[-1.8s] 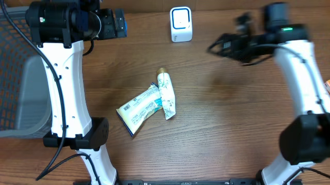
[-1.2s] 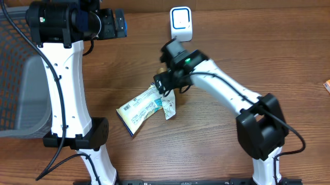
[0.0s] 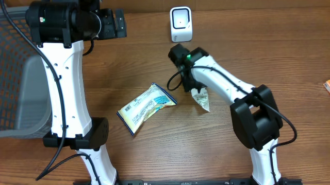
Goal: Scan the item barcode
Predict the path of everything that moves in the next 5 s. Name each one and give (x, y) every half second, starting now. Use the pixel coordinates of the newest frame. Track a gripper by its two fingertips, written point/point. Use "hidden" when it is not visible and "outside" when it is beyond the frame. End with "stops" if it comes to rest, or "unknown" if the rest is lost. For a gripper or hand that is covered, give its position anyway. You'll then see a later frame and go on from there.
robot's right gripper: (193, 87)/(208, 83) (185, 86)/(201, 79) (193, 82)/(208, 78) (185, 90)/(205, 79) (194, 88)/(205, 82) (200, 85)/(203, 84) (191, 80)/(195, 81) (209, 79)/(218, 85) (195, 81)/(200, 81) (207, 94)/(211, 95) (213, 90)/(224, 92)

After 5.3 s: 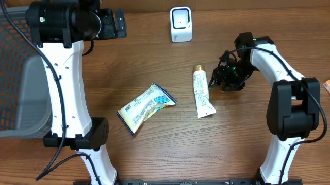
white tube with gold cap: (202, 92) (202, 92) (211, 90) (221, 87) (224, 88) (220, 94) (215, 94) (211, 91) (206, 75) (190, 32) (181, 32)
robot's right gripper: (209, 88)/(222, 90) (202, 91)/(210, 94) (198, 87)/(210, 89) (204, 87)/(204, 87) (229, 78)/(230, 78) (205, 91)/(218, 89) (202, 81)/(226, 80) (208, 93)/(217, 93) (206, 73)/(208, 73) (189, 26)/(191, 26) (182, 35)/(183, 36)

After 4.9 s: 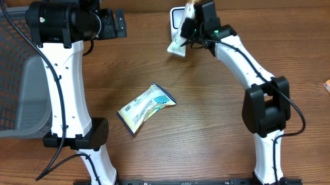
white tube with gold cap: (183, 30) (175, 38) (179, 25) (177, 26) (187, 25) (250, 33) (318, 67) (324, 82) hidden (325, 85) (325, 85)
robot's right gripper: (184, 30)/(185, 31) (176, 38)/(177, 38) (181, 21)/(181, 22) (175, 21)/(175, 22) (191, 20)/(192, 21) (239, 22)/(239, 23) outside outside (233, 44)/(247, 54) (162, 90)/(179, 90) (158, 98)/(167, 98)

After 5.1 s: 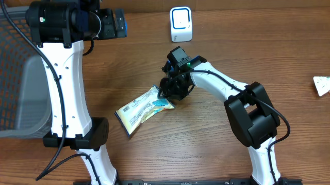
yellow snack bag with blue edges: (144, 109) (143, 111) (142, 112) (163, 107) (186, 100) (197, 96) stops
robot's left gripper: (92, 31)/(123, 26) (92, 31)/(123, 26) (92, 31)/(123, 26) (92, 31)/(123, 26) (92, 31)/(123, 26) (92, 31)/(123, 26) (98, 30)/(128, 23) (169, 74)/(196, 76) (184, 97)/(188, 97) (173, 104)/(173, 104) (148, 80)/(152, 79)
robot's right gripper: (159, 98)/(166, 98) (182, 103)/(182, 103) (161, 87)/(161, 87) (159, 112)/(159, 112) (199, 93)/(199, 93) (212, 78)/(212, 78) (230, 77)/(231, 77) (247, 65)/(254, 67) (245, 67)/(249, 68) (209, 97)/(212, 98) (218, 84)/(235, 88)

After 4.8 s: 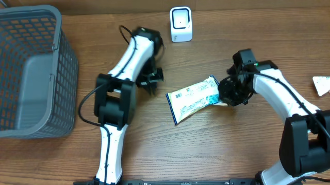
yellow snack bag with blue edges: (197, 99) (197, 99) (192, 97) (190, 92) (202, 62) (231, 53) (227, 71) (207, 77) (207, 77) (207, 77) (198, 56)
robot's left gripper: (151, 91)/(152, 91) (140, 78)/(163, 72) (139, 80)/(163, 74) (139, 80)/(163, 74) (141, 78)/(163, 72) (141, 77)/(163, 71) (141, 77)/(163, 71) (139, 78)/(162, 73) (130, 79)/(154, 73) stops
robot's right gripper: (220, 99)/(224, 100) (210, 84)/(232, 87) (200, 93)/(213, 97) (204, 91)/(204, 91) (215, 50)/(215, 50) (242, 35)/(242, 35) (231, 60)/(231, 60) (175, 78)/(192, 74) (194, 58)/(217, 64) (197, 70)/(215, 84) (205, 76)/(206, 76)

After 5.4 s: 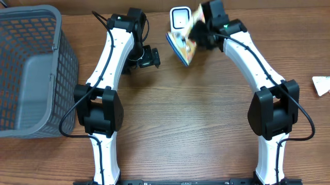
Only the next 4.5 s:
yellow snack bag with blue edges: (189, 35) (184, 23) (177, 26) (202, 22) (227, 18) (313, 49) (315, 61) stops
robot's right gripper: (193, 35)/(194, 36) (187, 22)/(187, 23) (180, 25)/(181, 25) (181, 29)/(181, 30) (240, 13)/(241, 13) (327, 49)/(328, 50) outside outside (294, 65)/(314, 85) (285, 82)/(307, 98)

